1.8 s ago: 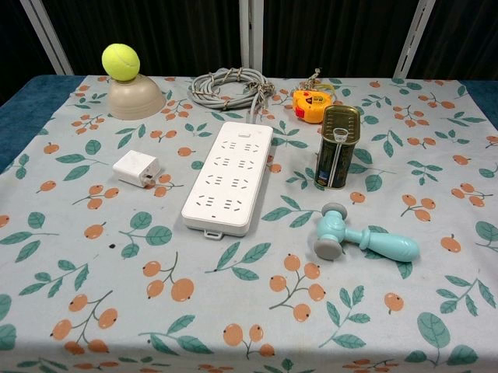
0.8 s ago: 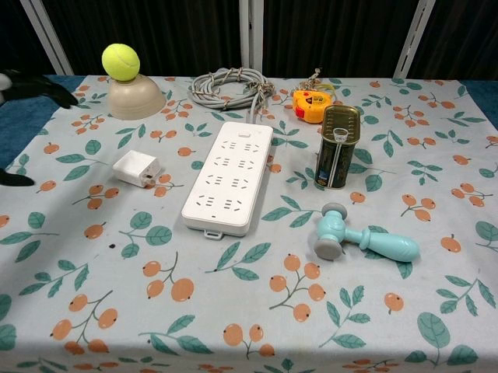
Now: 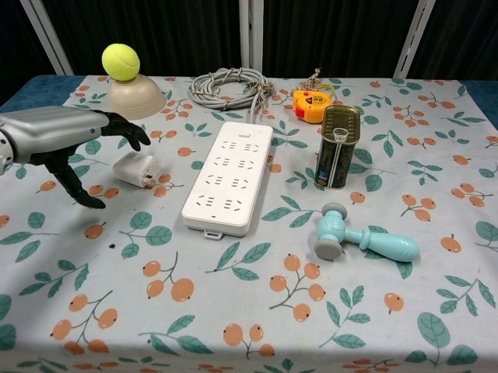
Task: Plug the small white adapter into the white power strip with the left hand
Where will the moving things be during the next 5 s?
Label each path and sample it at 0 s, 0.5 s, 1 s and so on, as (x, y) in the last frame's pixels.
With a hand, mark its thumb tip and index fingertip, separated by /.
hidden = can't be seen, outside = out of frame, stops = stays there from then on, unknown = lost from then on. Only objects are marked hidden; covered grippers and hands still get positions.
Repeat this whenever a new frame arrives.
small white adapter: (137, 169) (142, 159) (140, 161) (137, 161) (137, 161) (132, 158) (101, 160) (93, 169) (98, 173) stops
left robot hand: (103, 206)/(149, 143) (118, 205)/(160, 147) (135, 188)/(160, 141) (134, 178)/(150, 137) (132, 175)/(142, 140) (128, 170)/(133, 142) (94, 170)/(104, 145) (84, 178)/(102, 155) (91, 184)/(112, 153) (95, 189)/(114, 150) (100, 191)/(112, 160)

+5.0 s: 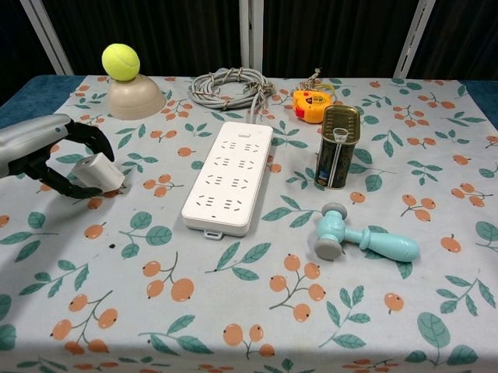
small white adapter: (99, 173) (103, 163) (153, 151) (191, 152) (198, 157) (201, 159) (203, 160) (206, 161) stops
left robot hand: (100, 191)/(112, 160) (103, 175)/(106, 148) (151, 159)/(157, 134) (189, 160)/(199, 135) (196, 165)/(206, 141) (199, 167)/(210, 142) (201, 168)/(213, 143) (203, 170)/(218, 145) (206, 172)/(223, 147) (203, 176)/(225, 148) (197, 175)/(233, 135)

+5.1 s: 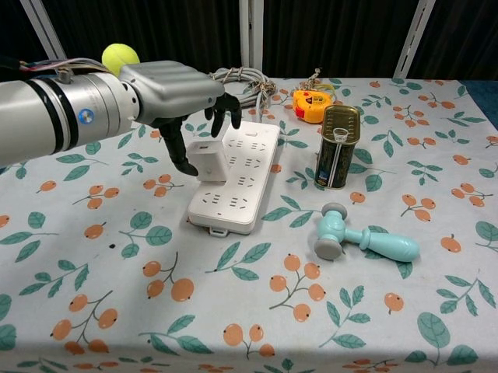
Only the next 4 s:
left robot hand: (196, 173)/(237, 127) (233, 108)/(231, 98) (251, 62)/(240, 79) (261, 68)/(252, 89) (263, 76)/(254, 96) (266, 85)/(257, 104) (272, 91)/(263, 111) (270, 81)/(261, 101) (183, 23)/(178, 46)

